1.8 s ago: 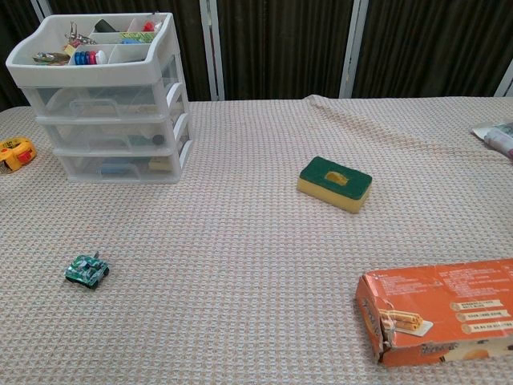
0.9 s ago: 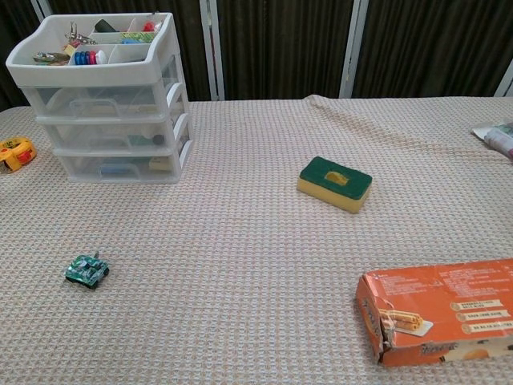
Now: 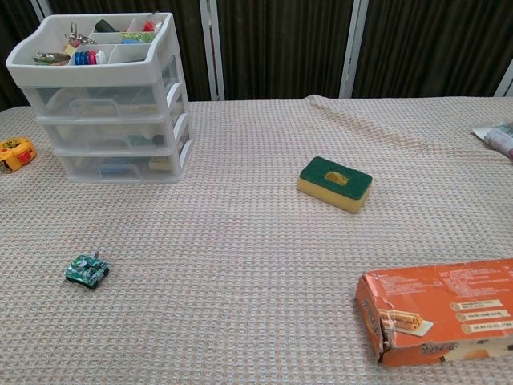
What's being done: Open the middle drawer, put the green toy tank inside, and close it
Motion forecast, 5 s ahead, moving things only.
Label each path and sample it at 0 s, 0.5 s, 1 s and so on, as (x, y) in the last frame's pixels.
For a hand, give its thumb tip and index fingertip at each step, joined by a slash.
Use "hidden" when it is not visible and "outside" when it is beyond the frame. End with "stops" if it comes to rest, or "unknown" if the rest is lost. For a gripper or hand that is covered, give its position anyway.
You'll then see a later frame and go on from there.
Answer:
five-fingered robot hand: outside (0, 140)/(18, 124) (17, 127)/(50, 113) (36, 119)/(80, 107) (58, 126)/(98, 115) (70, 122)/(106, 111) (84, 124)/(119, 115) (90, 128)/(122, 115) (85, 130)/(123, 118) (61, 116)/(106, 103) (20, 88)/(71, 67)

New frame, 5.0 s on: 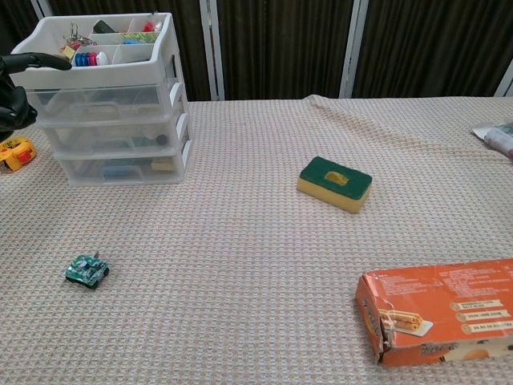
clear plastic drawer: (103, 96) (103, 96) (105, 96) (109, 95) (104, 99) (98, 104) (97, 104) (96, 105) (94, 110) (87, 119) (83, 124)
five-fingered robot hand: (20, 88)/(71, 67) outside (0, 111)/(23, 90) (0, 111)/(30, 89) (2, 108)/(26, 88) (3, 106)/(23, 87) (0, 104)/(32, 90) (0, 109)/(37, 100) (0, 117)/(35, 117) (0, 134)/(18, 135) (0, 144)/(9, 143)

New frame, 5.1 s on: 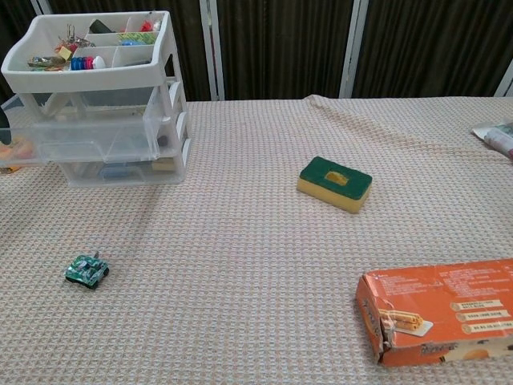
green toy tank: (87, 271) (87, 271) (87, 271) (87, 271) (87, 271) (87, 271) (86, 272) (82, 275) (95, 249) (101, 163) (72, 103)
five-fingered robot hand: (0, 146)/(7, 144) outside outside (0, 227)/(21, 181) (31, 275)/(67, 225) (64, 288)/(98, 242) (80, 290)/(105, 256) (78, 287)/(92, 263) (89, 262)/(101, 238) (95, 178)/(104, 151) (68, 115)/(75, 91)

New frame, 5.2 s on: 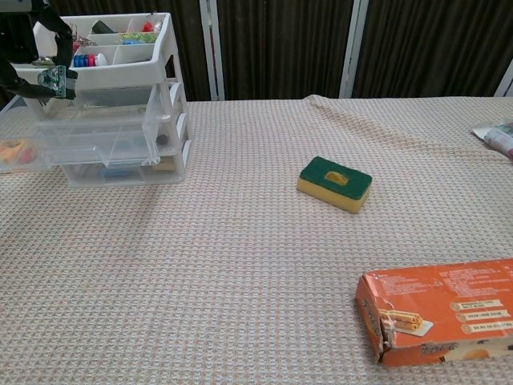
green toy tank: (58, 83) (70, 110) (86, 131) (86, 132) (86, 132) (86, 132) (89, 127) (94, 119) (98, 109) (104, 100) (108, 95)
clear plastic drawer: (81, 128) (81, 128) (81, 129) (81, 129) (81, 129) (81, 129) (84, 124) (89, 116) (94, 108) (100, 100) (104, 95)
five-fingered robot hand: (54, 94)/(61, 71) (57, 110)/(71, 88) (59, 108)/(86, 80) (34, 83)/(81, 61) (3, 87)/(43, 89) (0, 129)/(43, 144) (3, 142)/(64, 155) (7, 131)/(75, 135) (2, 117)/(68, 117) (8, 107)/(73, 106) (7, 100)/(71, 99)

